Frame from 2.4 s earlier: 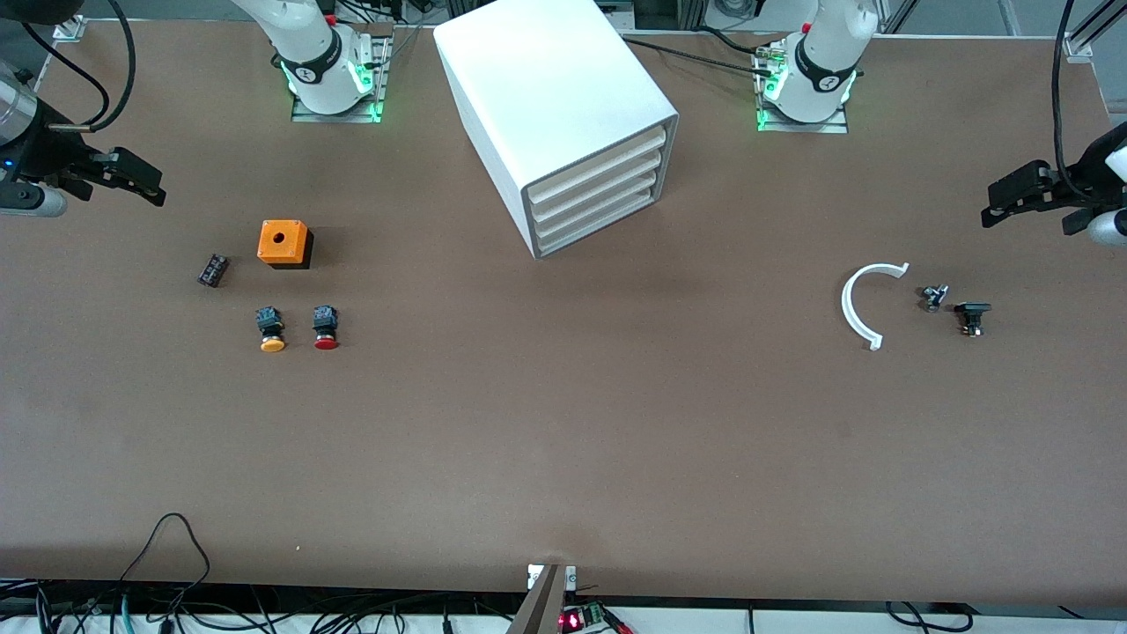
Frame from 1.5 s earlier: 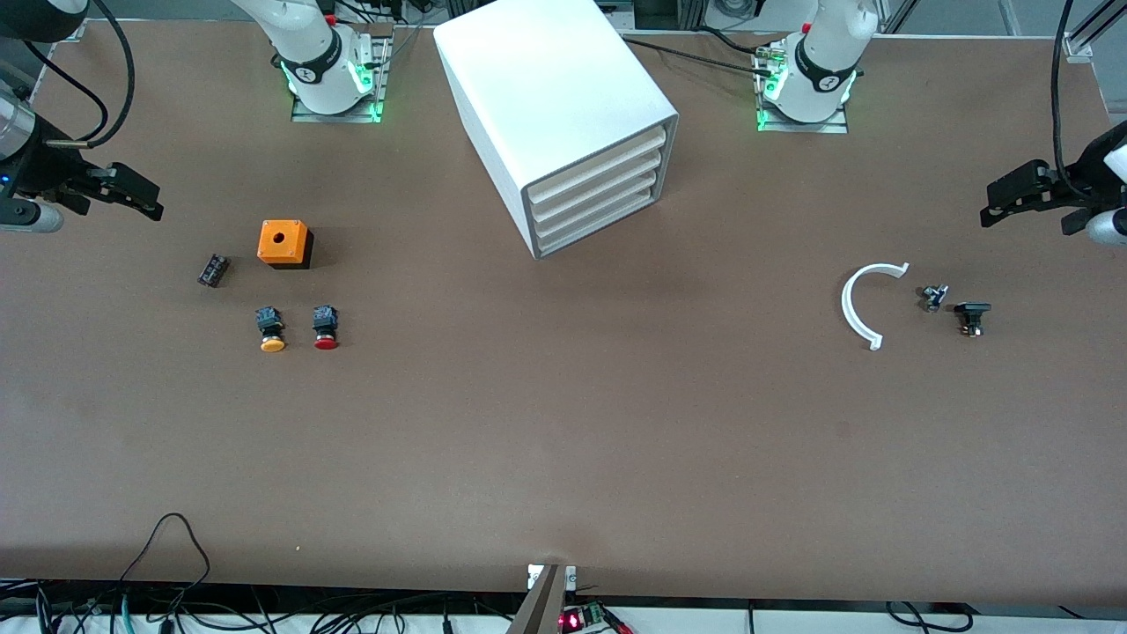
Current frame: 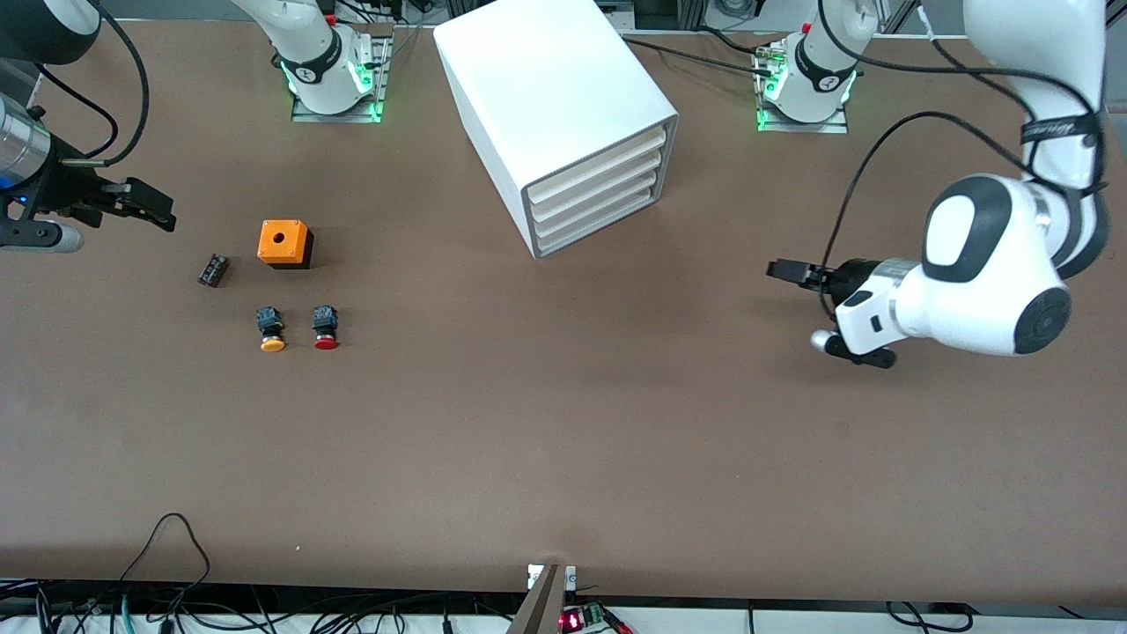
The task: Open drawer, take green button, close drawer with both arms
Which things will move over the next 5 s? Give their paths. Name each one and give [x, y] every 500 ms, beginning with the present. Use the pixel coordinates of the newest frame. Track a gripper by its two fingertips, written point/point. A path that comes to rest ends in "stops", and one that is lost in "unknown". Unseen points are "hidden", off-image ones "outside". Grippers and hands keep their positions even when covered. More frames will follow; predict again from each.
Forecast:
white bottom drawer: [570, 173] [570, 173] [570, 173] [570, 173] [571, 173] [582, 188] [618, 245] stops
robot's left gripper: [771, 268]/[813, 281] [707, 255]/[727, 268] [654, 214]/[663, 230] [628, 192]/[636, 207] [610, 186]/[616, 195] [628, 220]/[630, 223] [667, 279]/[671, 285] [697, 314]/[716, 335] [771, 347]/[799, 372] [871, 326]/[914, 359] [959, 293]/[1017, 323]
robot's right gripper: [102, 221]/[170, 225] [115, 224]/[180, 226] [168, 248]/[231, 242] [225, 293]/[283, 273] [290, 301]/[345, 274] [357, 302]/[407, 269] [434, 320]/[467, 272] [526, 301]/[540, 247] [593, 273]/[591, 222] [607, 279]/[603, 232] [608, 279]/[604, 234]

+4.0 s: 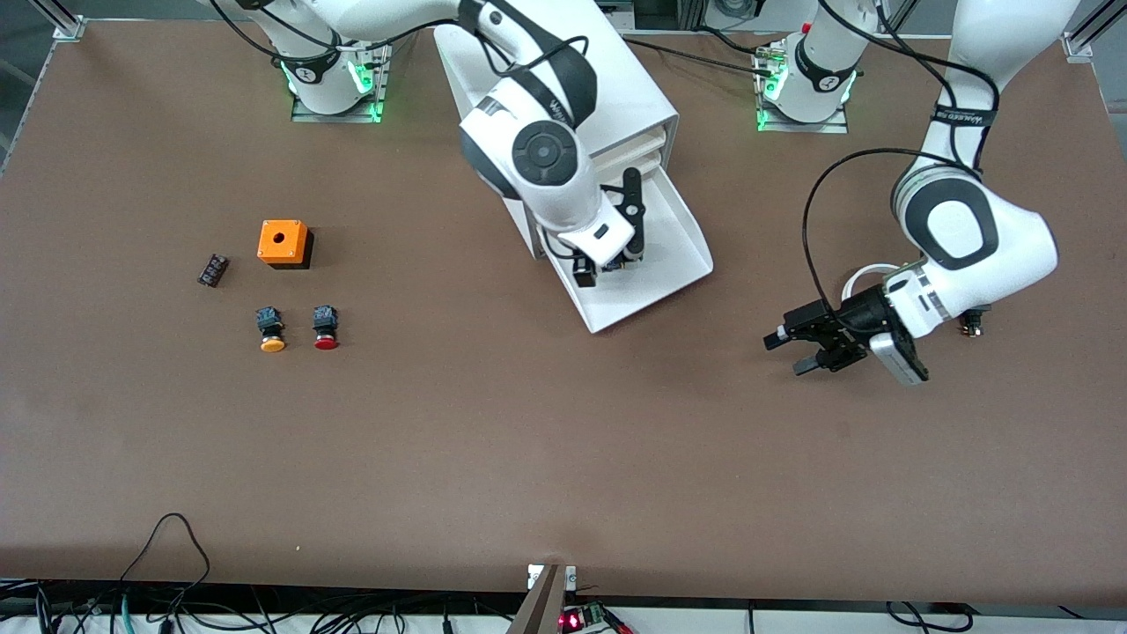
green push button: [620, 255] hidden hidden hidden hidden [620, 255] [620, 256] [627, 260] [624, 283] [534, 343] [460, 354]
robot's left gripper: [767, 347]/[793, 371] [861, 330]/[903, 362] [952, 295]/[1007, 327] [977, 266]/[1043, 278] [957, 260]/[1028, 262] [946, 258]/[1018, 261] [947, 258]/[1019, 260] [951, 259]/[1023, 260] [950, 269]/[1022, 270] [922, 298]/[990, 299] [826, 331]/[883, 322]
robot's right gripper: [588, 275]/[587, 225] [607, 276]/[603, 229] [608, 280]/[604, 235] [609, 278]/[604, 233] [608, 281]/[602, 241] [615, 275]/[610, 251] [615, 274]/[611, 255] [626, 277]/[622, 258] [610, 295]/[617, 274] [511, 342]/[531, 326] [434, 345]/[458, 339]

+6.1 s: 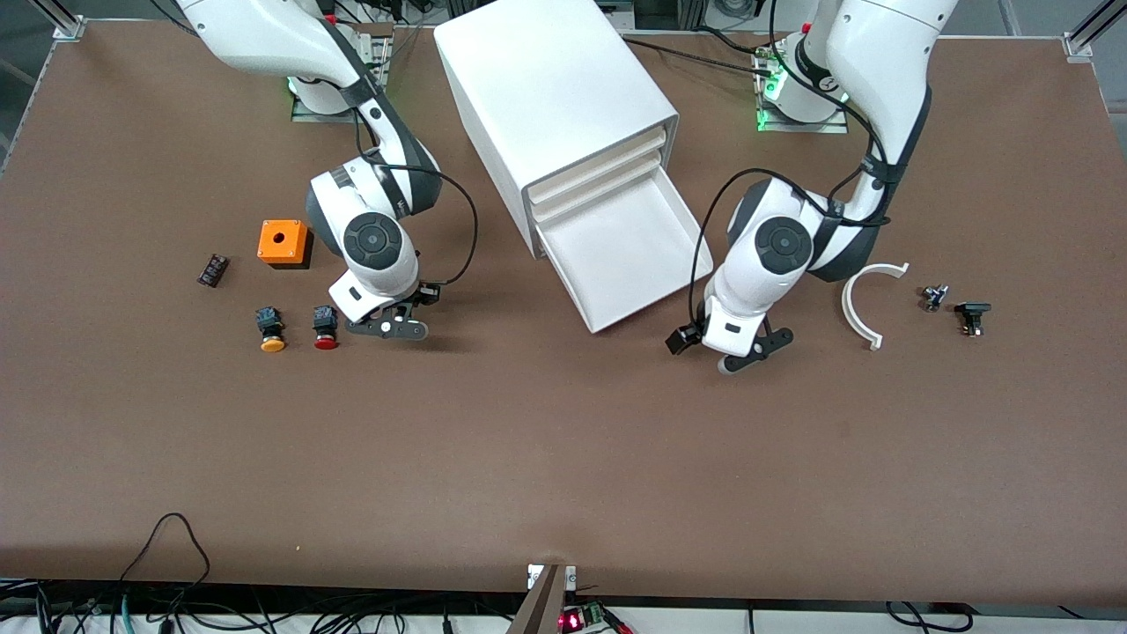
white bottom drawer: [618, 245] [609, 230] [599, 215] [588, 197] [570, 173] stops
robot's left gripper: [676, 349]/[716, 329] [666, 331]/[706, 313] [636, 301]/[677, 287] [614, 264]/[657, 253] [594, 234]/[638, 228] [599, 237]/[643, 230] [663, 292]/[709, 275] [788, 291]/[840, 268] [883, 253]/[946, 236] [965, 248]/[1031, 236] [947, 238]/[1014, 227]
robot's right gripper: [391, 300]/[412, 302] [385, 301]/[406, 303] [358, 312]/[406, 319] [328, 311]/[384, 323] [241, 290]/[304, 312] [164, 268]/[230, 293] [84, 262]/[149, 276] [95, 236]/[159, 245] [101, 217]/[166, 221] stops

